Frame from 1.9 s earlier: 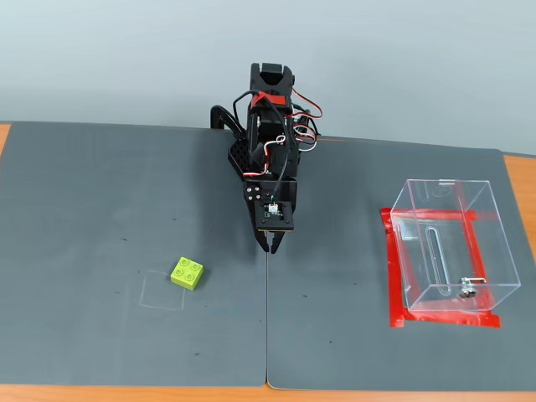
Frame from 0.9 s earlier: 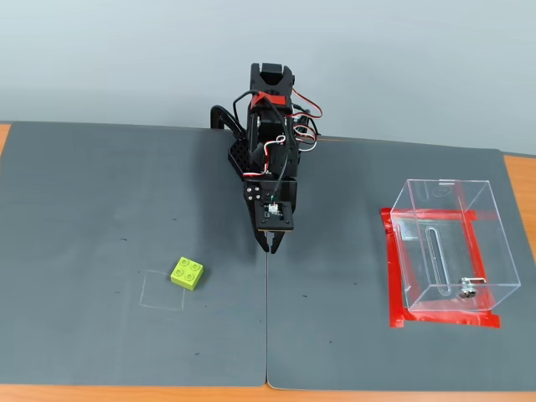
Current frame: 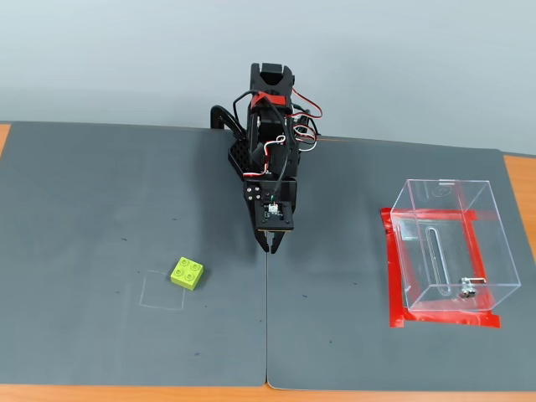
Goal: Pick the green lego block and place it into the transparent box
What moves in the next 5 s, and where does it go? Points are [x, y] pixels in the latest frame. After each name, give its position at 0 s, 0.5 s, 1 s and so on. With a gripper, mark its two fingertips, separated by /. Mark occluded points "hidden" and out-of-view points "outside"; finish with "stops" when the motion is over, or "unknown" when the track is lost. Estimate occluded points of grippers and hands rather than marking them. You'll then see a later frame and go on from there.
gripper: [267, 252]/[267, 252] [267, 252]/[267, 252] [267, 252]/[267, 252] [275, 245]/[274, 245] [275, 233]/[274, 233] [222, 223]/[222, 223] [199, 219]/[195, 217] [180, 239]/[150, 225] [193, 256]/[162, 246] [194, 263]/[155, 252] [196, 278]/[157, 268]

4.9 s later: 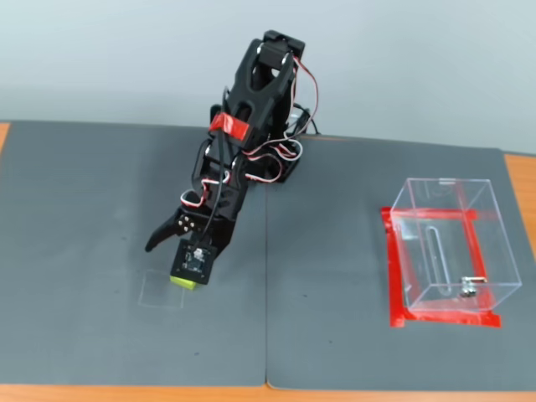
green lego block: [187, 273] hidden [187, 273] [187, 273] [187, 273] [187, 273] [203, 274] [294, 259] [385, 232] [426, 216] [430, 233]
gripper: [196, 276]/[157, 266] [194, 280]/[155, 271] [194, 286]/[156, 277] [193, 287]/[155, 279] [193, 288]/[175, 284] [193, 288]/[177, 284] [204, 287]/[187, 284] [299, 277]/[282, 279] [400, 234]/[392, 242] [451, 203]/[449, 213] [471, 206]/[471, 216]

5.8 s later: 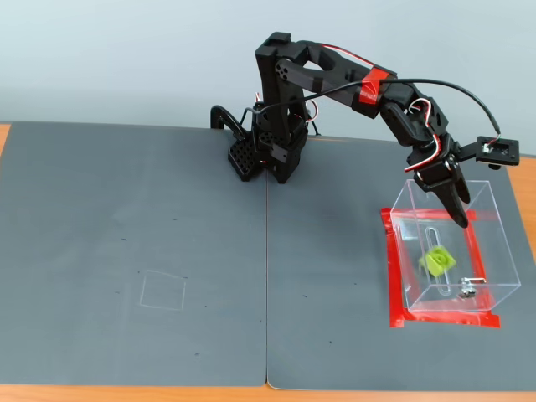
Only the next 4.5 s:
gripper: [471, 207]/[470, 222] [464, 217]/[462, 232] [390, 236]/[380, 243] [318, 236]/[317, 236] [286, 250]/[286, 250] [264, 256]/[264, 256] stops

